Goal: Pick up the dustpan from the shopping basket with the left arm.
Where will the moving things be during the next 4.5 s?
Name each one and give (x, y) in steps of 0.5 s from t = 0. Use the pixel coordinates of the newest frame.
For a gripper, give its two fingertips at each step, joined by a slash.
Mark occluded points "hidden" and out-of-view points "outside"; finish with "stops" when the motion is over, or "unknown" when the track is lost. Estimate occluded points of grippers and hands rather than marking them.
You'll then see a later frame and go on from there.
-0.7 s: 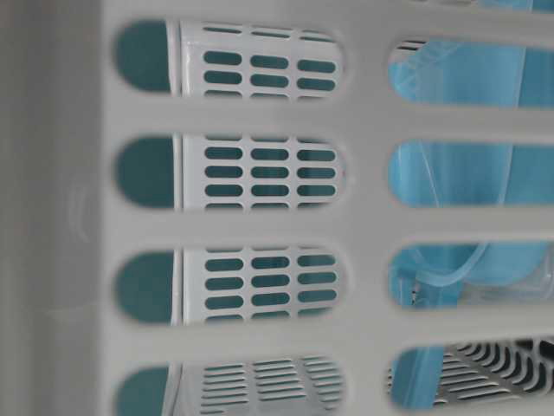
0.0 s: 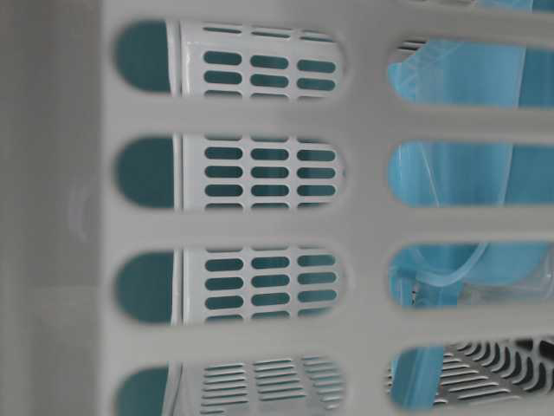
black robot gripper: outside outside (302, 293)/(321, 310) (384, 316)/(448, 353) (459, 309)/(489, 343) outside outside outside outside outside

